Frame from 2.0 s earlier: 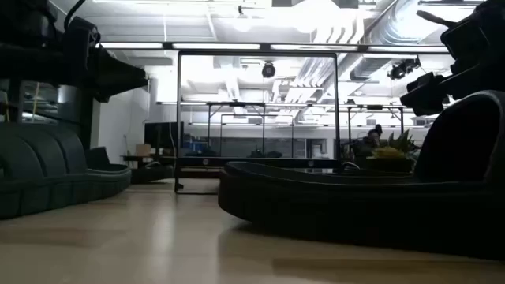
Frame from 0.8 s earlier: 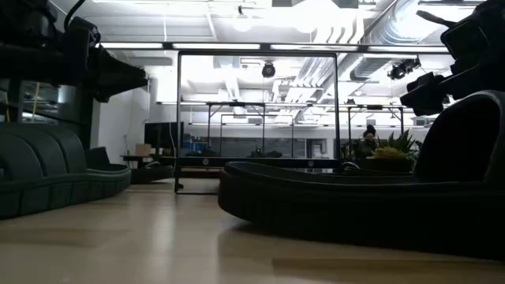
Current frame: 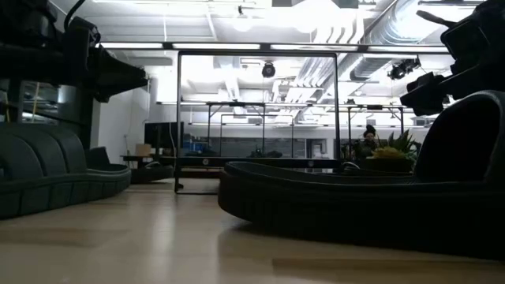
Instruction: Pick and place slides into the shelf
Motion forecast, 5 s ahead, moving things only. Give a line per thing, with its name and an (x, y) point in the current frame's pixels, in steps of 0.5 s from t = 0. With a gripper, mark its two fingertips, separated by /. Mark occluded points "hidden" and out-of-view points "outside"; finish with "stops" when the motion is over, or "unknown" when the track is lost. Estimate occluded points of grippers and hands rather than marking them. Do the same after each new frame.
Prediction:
robot's left gripper: (148, 82)/(147, 76) (148, 82)/(147, 76) (148, 82)/(147, 76) (148, 82)/(147, 76) (148, 82)/(147, 76) (148, 82)/(147, 76) (148, 82)/(147, 76) (148, 82)/(147, 76) (148, 80)/(147, 74) (148, 82)/(147, 73) (147, 58)/(146, 44)
robot's right gripper: (437, 89)/(401, 101) (437, 89)/(401, 101) (437, 89)/(401, 101) (437, 89)/(401, 101) (437, 89)/(401, 101) (437, 89)/(401, 101) (437, 89)/(401, 101) (437, 89)/(401, 101) (437, 89)/(401, 101) (432, 72)/(397, 87) outside

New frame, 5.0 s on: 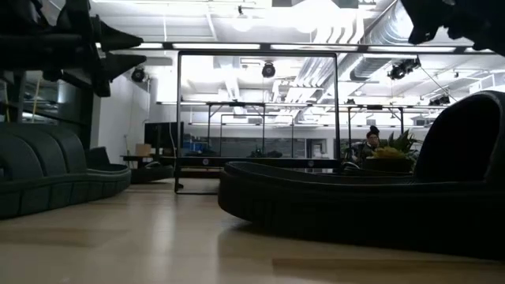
robot's left gripper: (147, 58)/(146, 44) (147, 60)/(146, 45) (147, 56)/(145, 39) (147, 50)/(143, 33) (147, 53)/(144, 36) (147, 55)/(144, 38) (147, 55)/(145, 38) (148, 57)/(145, 40) (148, 58)/(144, 41) (148, 63)/(145, 46) (148, 63)/(145, 46)
robot's right gripper: outside outside/(387, 3) outside/(387, 1) (378, 8)/(378, 32) (418, 55)/(420, 84) (449, 73)/(444, 101) (437, 74)/(423, 94) (414, 92)/(400, 106) (441, 121)/(421, 135) (456, 131)/(432, 147) (469, 143)/(443, 159)

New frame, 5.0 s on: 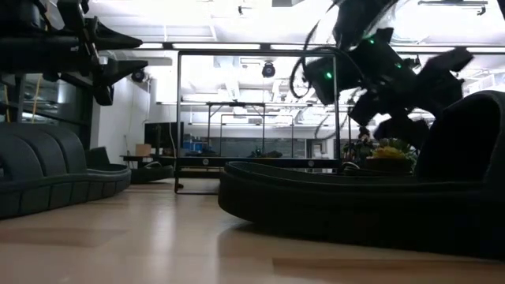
black slide sandal: (409, 167) (425, 165) (423, 160) (407, 143) (367, 104) (316, 72) (259, 48) (222, 45) (208, 47) (206, 42) (205, 43)
robot's left gripper: (148, 63)/(145, 46) (148, 63)/(145, 46) (148, 63)/(145, 46) (148, 63)/(145, 46) (148, 63)/(145, 46) (148, 63)/(145, 47) (147, 52)/(142, 36) (151, 57)/(144, 34) (159, 62)/(154, 38) (178, 54)/(174, 31) (182, 55)/(182, 45)
robot's right gripper: (469, 143)/(443, 159) (498, 155)/(479, 168) (491, 156)/(490, 157) (456, 141)/(456, 142) (374, 96)/(374, 96) (278, 48)/(278, 48) (246, 26)/(246, 26) (212, 20)/(212, 20) (200, 20)/(200, 20) (197, 12)/(197, 12) (196, 14)/(196, 14)

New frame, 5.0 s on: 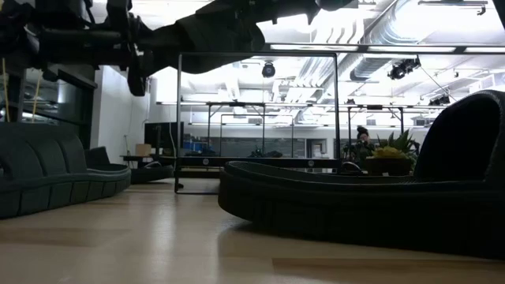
black slide sandal: (205, 43) (205, 43) (205, 32) (210, 39) (211, 32) (211, 26) (211, 23) (211, 26) (211, 32) (219, 38) (231, 53)
robot's left gripper: (182, 55)/(182, 45) (182, 55)/(182, 53) (182, 51)/(182, 49) (179, 59)/(179, 56) (172, 41)/(171, 38) (174, 44)/(173, 40) (175, 43)/(174, 38) (174, 41)/(173, 36) (175, 45)/(173, 36) (163, 45)/(157, 27) (151, 42)/(142, 22)
robot's right gripper: (196, 14)/(196, 14) (197, 15)/(197, 15) outside outside outside outside outside/(194, 12) (184, 3)/(184, 4) (190, 17)/(190, 17) (200, 26)/(200, 26) (213, 33)/(213, 33)

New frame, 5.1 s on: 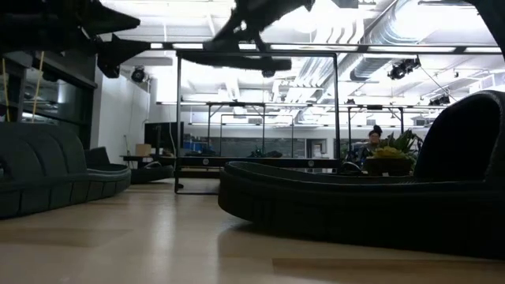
black slide sandal: (234, 56) (241, 61) (248, 67) (248, 77) (245, 88) (256, 118) (260, 118) (262, 119) (258, 128) (252, 139) (252, 139)
robot's left gripper: (151, 46)/(142, 27) (147, 64)/(137, 44) (145, 63)/(134, 41) (146, 60)/(134, 37) (146, 60)/(134, 38) (146, 61)/(134, 38) stops
robot's right gripper: (213, 41)/(213, 41) (218, 46)/(218, 46) (222, 33)/(222, 33) (226, 42)/(226, 42) (216, 69)/(216, 69) (223, 94)/(223, 94) (225, 94)/(225, 94) (228, 98)/(228, 98) (223, 93)/(235, 109) (230, 106)/(246, 126) (254, 89)/(269, 104)

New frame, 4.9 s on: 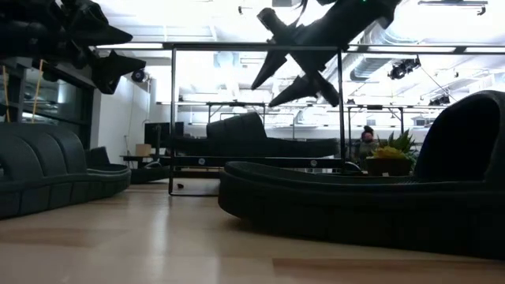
black metal frame shelf: (257, 121) (257, 121) (257, 121) (257, 121) (257, 121) (257, 121) (257, 121) (270, 119) stops
robot's left gripper: (145, 64)/(134, 42) (145, 68)/(135, 47) (145, 70)/(135, 49) stops
robot's right gripper: (252, 90)/(267, 106) (255, 114)/(270, 125) (262, 124)/(277, 135) (267, 130)/(284, 142) (256, 108)/(271, 125) (241, 111)/(256, 125) (224, 125)/(238, 140) (235, 115)/(251, 131) (228, 104)/(244, 117) (222, 96)/(238, 115) (218, 97)/(234, 114)

